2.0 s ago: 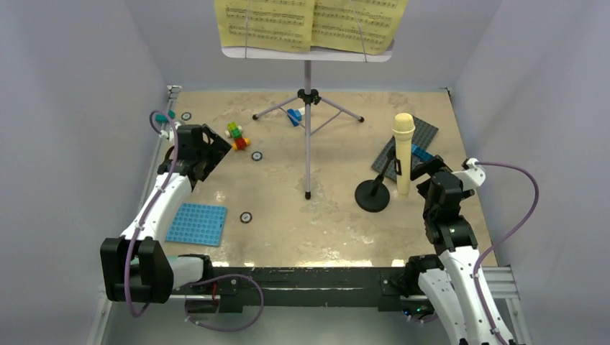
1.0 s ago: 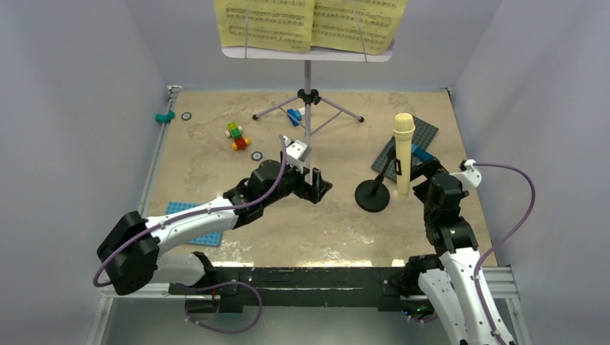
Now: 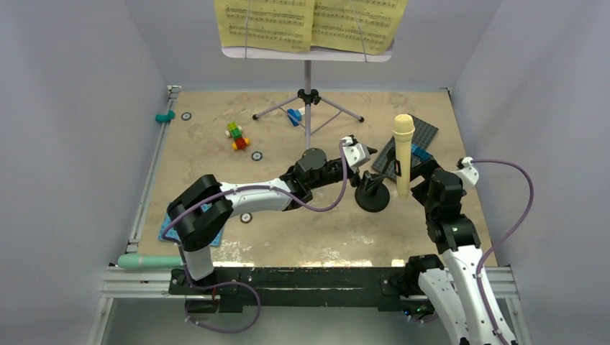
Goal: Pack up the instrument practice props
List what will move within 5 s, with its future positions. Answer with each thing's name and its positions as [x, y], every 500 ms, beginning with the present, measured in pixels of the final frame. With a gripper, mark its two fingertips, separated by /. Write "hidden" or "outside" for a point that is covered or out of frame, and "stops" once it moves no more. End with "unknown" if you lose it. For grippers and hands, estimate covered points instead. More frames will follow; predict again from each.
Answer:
cream toy microphone: [403, 152] [403, 152] [403, 156] [374, 160] [332, 158] [306, 165] [298, 164] [310, 164] [312, 171] stops
black round-base microphone stand: [376, 190] [376, 190] [376, 191] [351, 193] [324, 200] [307, 210] stops
robot's left gripper: [377, 152]/[387, 175] [388, 155]/[394, 171] [392, 162]/[393, 166] [364, 165]/[366, 168] [327, 166]/[329, 169] [301, 176]/[304, 179] [293, 177]/[296, 179] [304, 177]/[307, 178] [299, 181]/[310, 186] [284, 181]/[305, 193] [291, 192]/[304, 210]
robot's right gripper: [408, 170]/[428, 189] [408, 171]/[428, 190] [408, 171]/[428, 190] [406, 170]/[427, 187] [383, 170]/[407, 178] [359, 183]/[382, 179] [350, 192]/[371, 180] [346, 195]/[366, 180] [348, 188]/[367, 170] [350, 194]/[370, 174] [353, 206]/[371, 184]

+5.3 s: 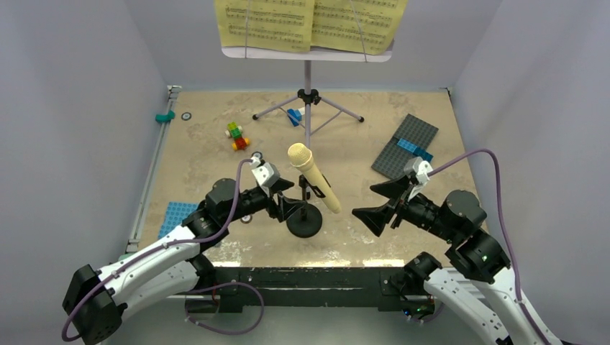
cream toy microphone: [313, 175] [314, 177] [313, 174] [310, 165] [316, 154] [303, 151] [291, 155] [300, 163] [307, 170] stops
black round-base microphone stand: [305, 213] [305, 214] [304, 220] [302, 217] [302, 200] [302, 201] [301, 211] [302, 218] stops
robot's left gripper: [294, 184]/[305, 201] [312, 186]/[316, 202] [316, 193]/[317, 196] [312, 185]/[314, 187] [307, 166]/[310, 168] [298, 162]/[302, 163] [293, 178]/[296, 179] [296, 182]/[309, 185] [291, 188]/[312, 195] [290, 192]/[304, 203] [305, 197]/[315, 207]
robot's right gripper: [353, 209]/[370, 186] [356, 215]/[372, 191] [357, 217]/[373, 193] [359, 211]/[377, 189] [357, 203]/[377, 186] [355, 203]/[375, 187] [353, 202]/[373, 187] [352, 202]/[372, 188] [352, 205]/[372, 190] [344, 217]/[361, 201] [335, 221]/[349, 208]

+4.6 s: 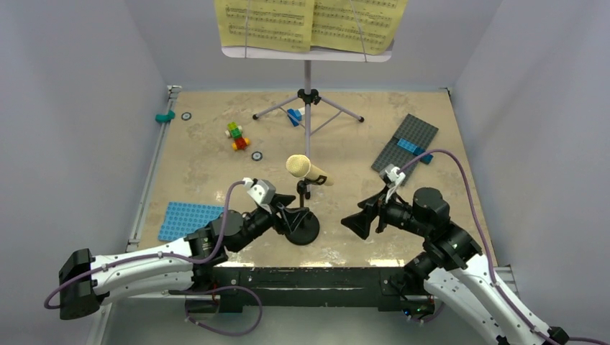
robot's left gripper: [296, 196]/[308, 207] [305, 195]/[315, 205] [306, 192]/[310, 196] [307, 189]/[308, 191] [313, 195]/[315, 196] [313, 194]/[314, 196] [312, 194]/[314, 195] [311, 193]/[313, 194] [310, 193]/[311, 194] [311, 193]/[312, 194] [315, 195]/[316, 196]
robot's right gripper: [342, 219]/[357, 204] [334, 221]/[347, 209] [329, 217]/[341, 206] [319, 224]/[330, 212] [311, 216]/[319, 208] [313, 218]/[319, 211] [313, 216]/[314, 216] [313, 214]/[314, 213] [313, 213]/[313, 212] [314, 222]/[334, 200] [325, 220]/[342, 209]

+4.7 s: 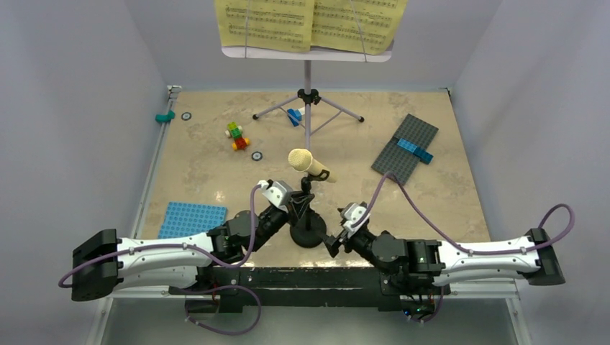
cream toy microphone: [310, 164] [310, 170] [310, 176] [308, 180] [305, 182] [307, 179] [307, 179] [308, 179] [311, 184] [305, 178] [311, 186]
robot's left gripper: [311, 193]/[313, 194] [315, 195]/[316, 196] [312, 199]/[313, 200] [311, 200]/[313, 201] [309, 201]/[310, 202] [311, 201]/[313, 202] [312, 201]/[313, 202] [312, 201]/[313, 202] [314, 205]/[316, 206] [313, 204]/[314, 205] [316, 210]/[318, 211]
robot's right gripper: [317, 230]/[337, 208] [320, 226]/[335, 217] [316, 220]/[324, 220] [312, 219]/[316, 221] [311, 218]/[312, 219] [313, 220]/[315, 218] [314, 220]/[322, 215] [315, 220]/[315, 220] [319, 220]/[320, 219] [317, 217]/[318, 216] [321, 222]/[338, 204]

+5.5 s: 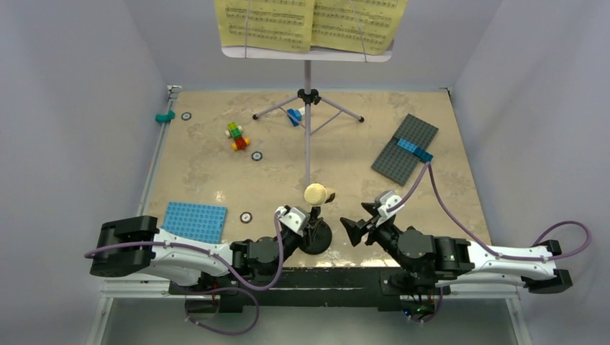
cream toy microphone: [316, 194] [317, 193] [317, 192] [317, 188] [322, 197] [322, 199] [322, 199] [323, 199] [326, 198] stops
robot's left gripper: [316, 212]/[322, 216] [306, 204]/[322, 216] [307, 195]/[323, 207] [319, 198]/[324, 202] [323, 207]/[328, 212] [323, 210]/[329, 215] [324, 210]/[329, 215] [325, 211]/[331, 215] stops
robot's right gripper: [341, 217]/[360, 203] [344, 217]/[364, 204] [344, 216]/[363, 204] [339, 218]/[358, 206] [333, 220]/[351, 209] [334, 220]/[351, 208] [325, 216]/[340, 199] [325, 207]/[338, 192] [322, 205]/[332, 193] [321, 199]/[329, 190] [324, 197]/[333, 188]

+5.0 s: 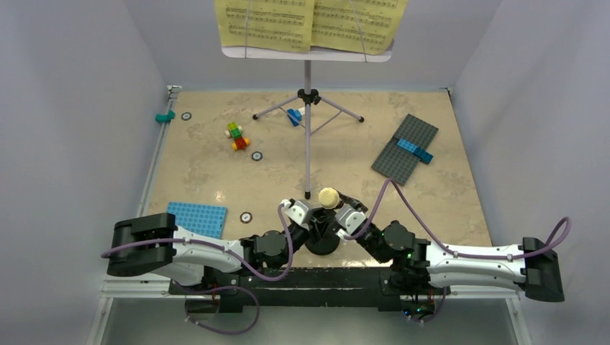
cream toy microphone: [329, 198] [334, 194] [365, 170] [368, 185] [370, 197] [370, 204] [367, 207] [370, 208] [379, 209] [394, 209] [395, 215]
black round-base microphone stand: [323, 234] [328, 234] [330, 233] [330, 234] [330, 234] [330, 234] [331, 234] [335, 233] [345, 219] [378, 200] [399, 193]
robot's left gripper: [328, 212]/[334, 216] [333, 212]/[338, 216] [334, 214]/[340, 218] [333, 215]/[339, 220] [323, 218]/[339, 233] [313, 225]/[327, 241] [329, 223]/[339, 236] [338, 222]/[342, 227] [349, 204]/[353, 209] [386, 187]/[390, 192] [409, 191]/[411, 196]
robot's right gripper: [324, 197]/[332, 188] [329, 193]/[338, 184] [356, 167]/[369, 161] [371, 166]/[383, 163] [364, 189]/[375, 186] [363, 195]/[373, 193] [360, 198]/[370, 195] [363, 200]/[373, 198] [368, 201]/[377, 195] [386, 204]/[393, 196] [384, 211]/[391, 202]

